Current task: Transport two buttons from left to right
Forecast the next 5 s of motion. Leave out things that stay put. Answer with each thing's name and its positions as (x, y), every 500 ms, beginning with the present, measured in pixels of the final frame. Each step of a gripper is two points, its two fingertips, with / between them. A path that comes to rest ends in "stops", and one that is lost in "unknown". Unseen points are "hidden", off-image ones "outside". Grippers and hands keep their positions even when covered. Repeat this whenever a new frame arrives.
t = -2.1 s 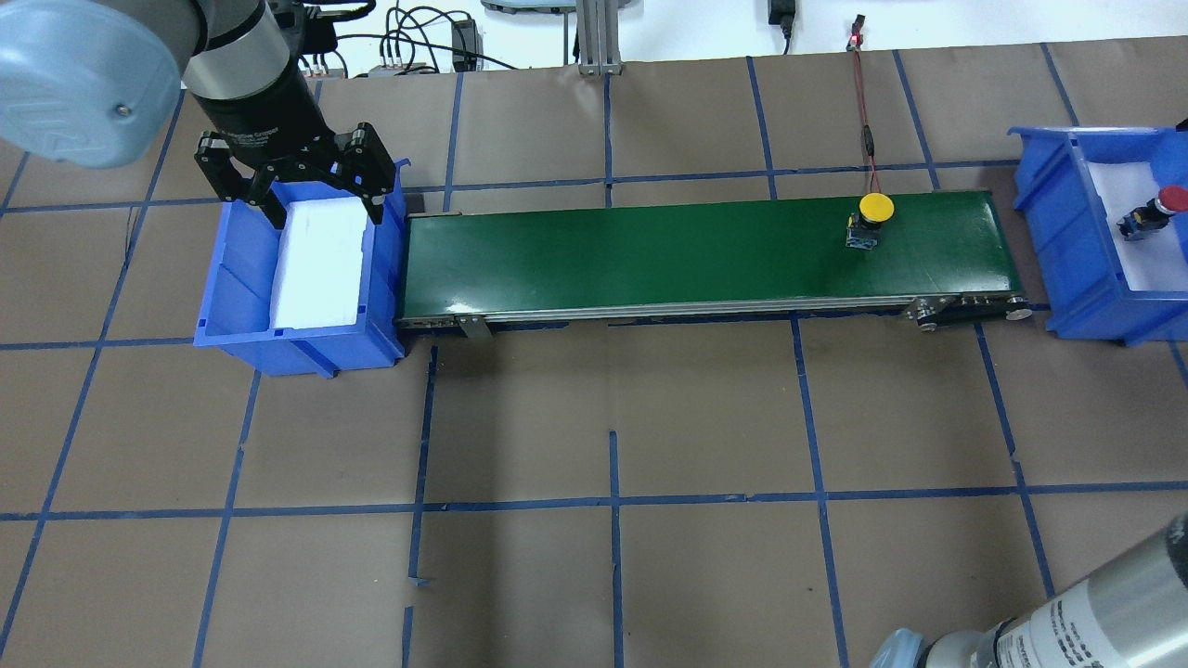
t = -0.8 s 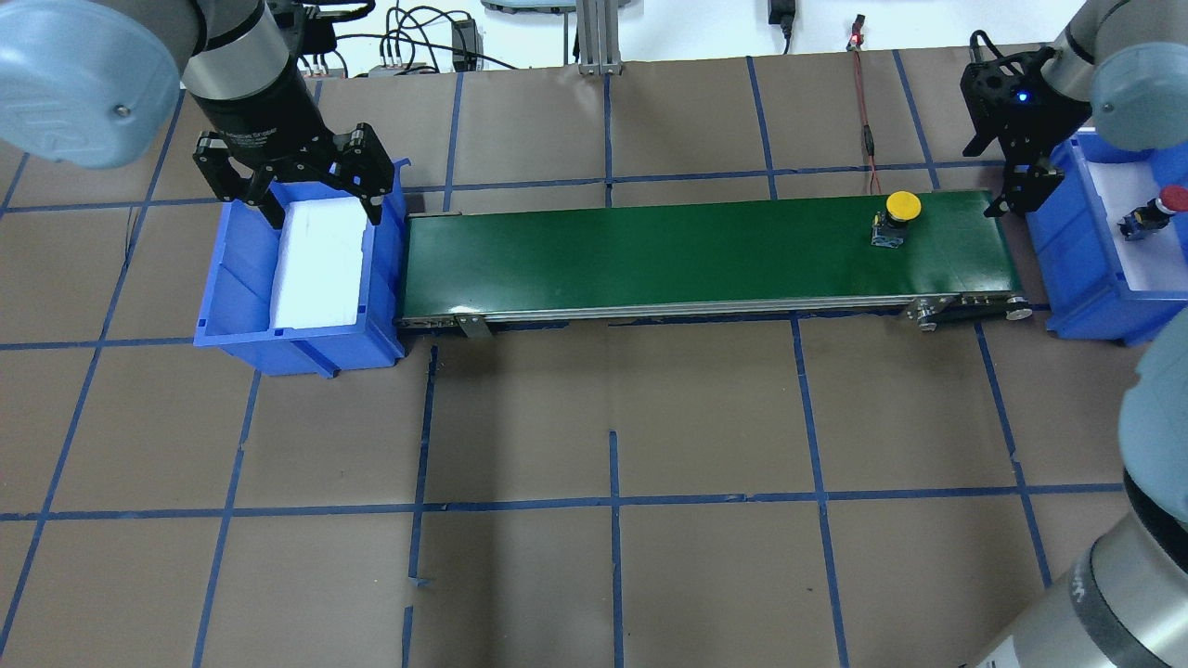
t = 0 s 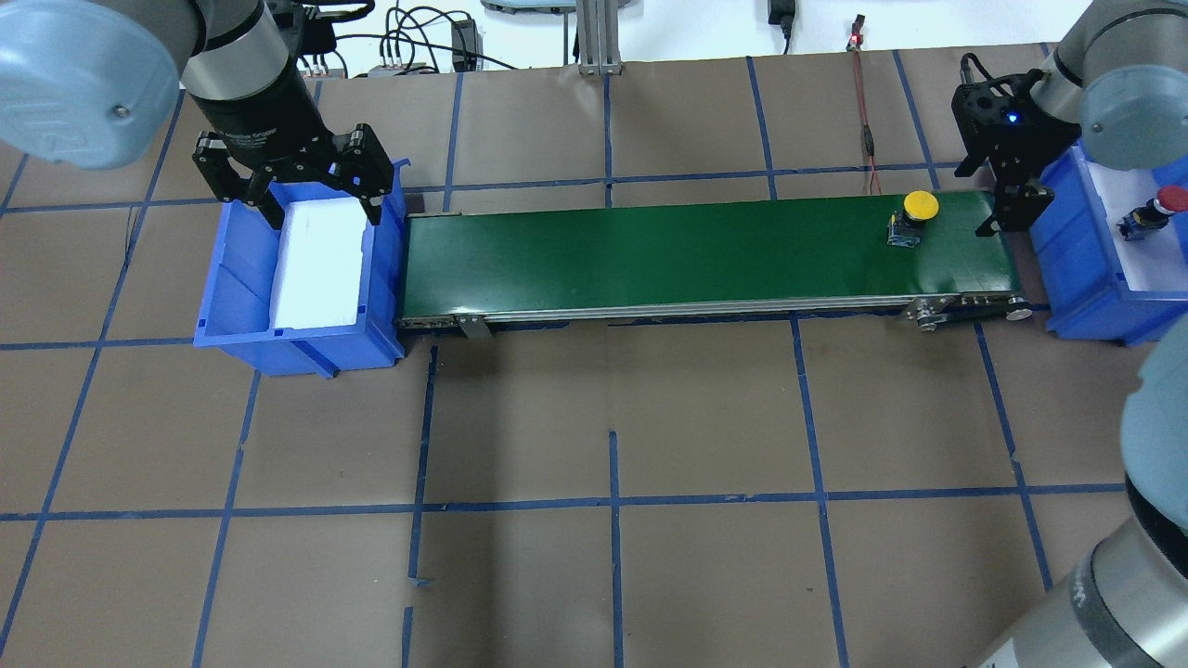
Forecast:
yellow push button: (913, 217) (923, 215) (936, 215) (948, 215) (954, 215) (965, 214) (1008, 189) (1062, 154) (1117, 120) (1132, 139) (1125, 188)
robot's right gripper: (983, 231)/(964, 177) (982, 233)/(964, 178) (981, 235)/(963, 180) (980, 236)/(962, 181) (980, 236)/(962, 181) (978, 236)/(960, 183) (973, 230)/(961, 197) (987, 203)/(980, 181) (1078, 138)/(1071, 113) (1147, 168)/(1139, 144) (1111, 210)/(1102, 188)

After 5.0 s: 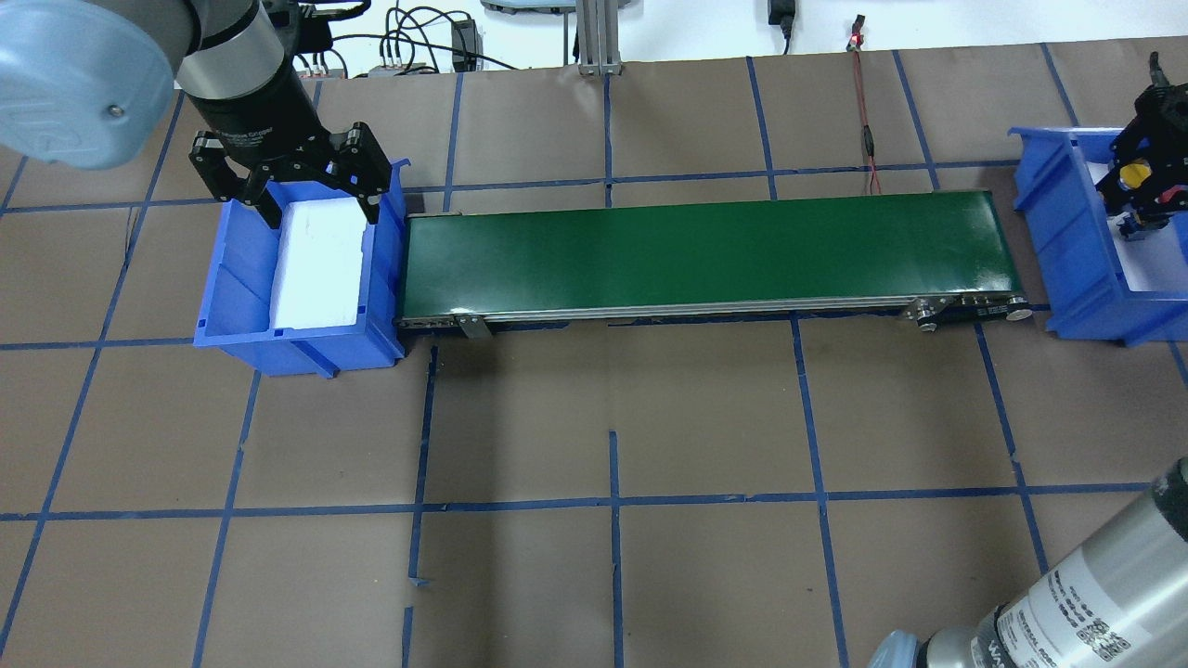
robot's right gripper: (1110, 210)/(1102, 188) (1110, 222)/(1096, 188) (1147, 193)/(1123, 132) (1062, 167)/(1049, 105) (906, 178)/(930, 120) (813, 198)/(872, 152) (785, 189)/(868, 165) (786, 131)/(878, 119) (784, 142)/(875, 131) stops

